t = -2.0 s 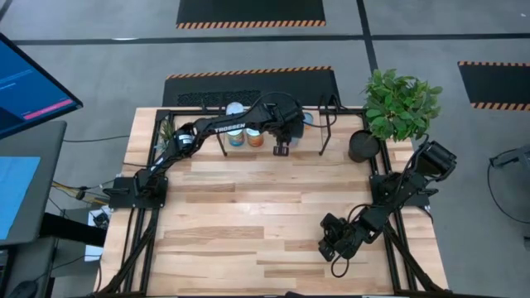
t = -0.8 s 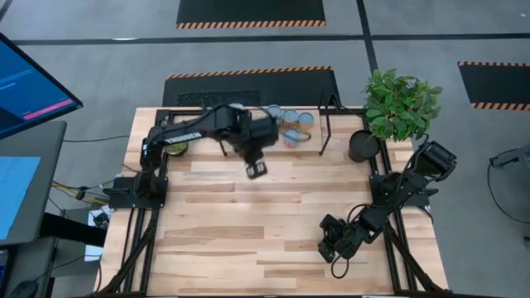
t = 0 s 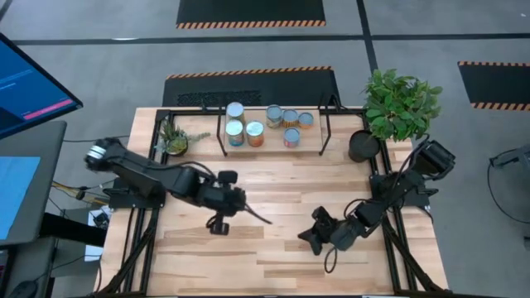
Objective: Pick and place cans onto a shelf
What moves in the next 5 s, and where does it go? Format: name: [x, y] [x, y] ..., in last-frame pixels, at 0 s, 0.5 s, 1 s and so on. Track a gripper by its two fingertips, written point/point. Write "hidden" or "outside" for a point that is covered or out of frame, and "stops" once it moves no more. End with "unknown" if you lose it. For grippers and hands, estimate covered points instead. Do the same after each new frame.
robot's left gripper: [239, 207]/[239, 208] [234, 210]/[234, 211] [243, 206]/[243, 207] [247, 203]/[247, 204] [264, 173]/[264, 174] [258, 184]/[258, 185] [246, 184]/[247, 184] [242, 183]/[242, 183] [241, 183]/[242, 184] [242, 179]/[242, 180] [242, 179]/[242, 180]
robot's right gripper: [297, 236]/[298, 236] [289, 225]/[290, 224] [284, 211]/[284, 211] [281, 223]/[281, 222] [280, 224]/[280, 224] [272, 208]/[272, 207] [233, 135]/[232, 132] [225, 85]/[226, 83] [260, 75]/[261, 74] [291, 97]/[292, 96] [286, 109]/[287, 108]

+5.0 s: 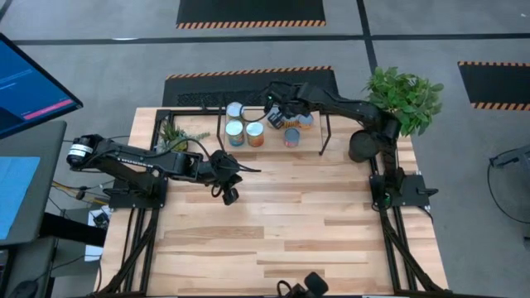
robot's right gripper: [286, 109]/[287, 108] [293, 114]/[295, 114] [300, 118]/[301, 118] [293, 116]/[294, 115] [284, 114]/[285, 113] [279, 114]/[280, 113] [290, 114]/[291, 113] [293, 114]/[294, 113] [301, 114]/[302, 113] [297, 115]/[298, 114] [297, 113]/[297, 113]

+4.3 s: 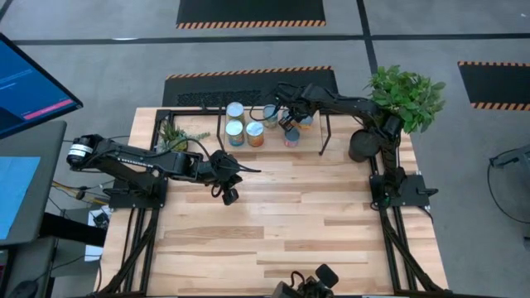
robot's left gripper: [242, 179]/[242, 180] [242, 180]/[242, 181] [242, 180]/[242, 181] [242, 180]/[242, 181] [242, 180]/[242, 181] [261, 175]/[261, 175] [255, 178]/[255, 179] [250, 180]/[250, 180] [249, 178]/[250, 179] stops
robot's right gripper: [297, 114]/[298, 113] [295, 114]/[296, 114] [296, 108]/[297, 107] [287, 126]/[288, 126] [297, 176]/[298, 174] [323, 218]/[324, 217] [297, 217]/[298, 216] [288, 181]/[289, 180] [312, 159]/[313, 159] [300, 155]/[300, 154] [313, 138]/[313, 138]

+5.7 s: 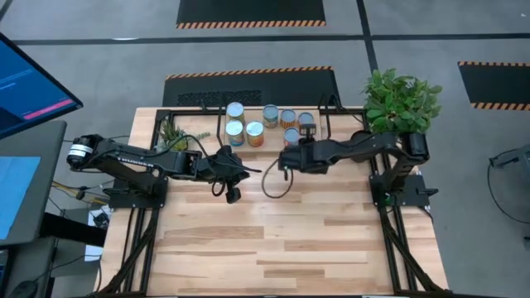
robot's right gripper: [304, 136]/[304, 136] [311, 120]/[311, 119] [306, 117]/[306, 117] [306, 120]/[306, 119] [308, 121]/[308, 121] [306, 128]/[306, 128] [308, 126]/[308, 125] [308, 120]/[308, 119] [310, 99]/[310, 98] [310, 117]/[310, 116] [306, 116]/[306, 116]

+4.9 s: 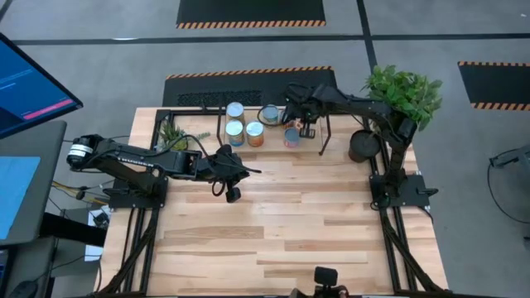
robot's right gripper: [307, 118]/[307, 117] [306, 117]/[306, 115] [301, 119]/[301, 118] [311, 129]/[311, 128] [304, 124]/[304, 123] [302, 121]/[302, 120] [306, 126]/[306, 125] [303, 124]/[303, 124] stops

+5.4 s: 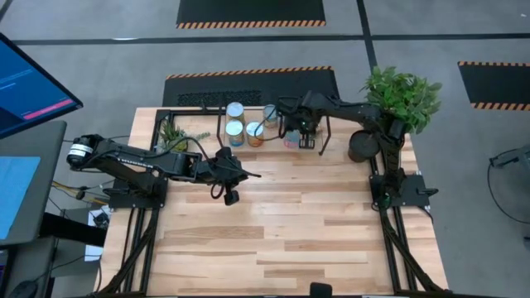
small orange can: [318, 128] [335, 150] [337, 154] [336, 154] [334, 154] [331, 154] [331, 154] [332, 154] hidden hidden hidden
robot's right gripper: [309, 132]/[309, 131] [301, 139]/[301, 138] [307, 145]/[308, 145] [325, 217]/[325, 216] [332, 191]/[332, 190] [332, 166]/[334, 164] [330, 161]/[334, 154] [344, 164]/[350, 154] [337, 159]/[342, 149] [335, 153]/[337, 150] [339, 158]/[340, 158]

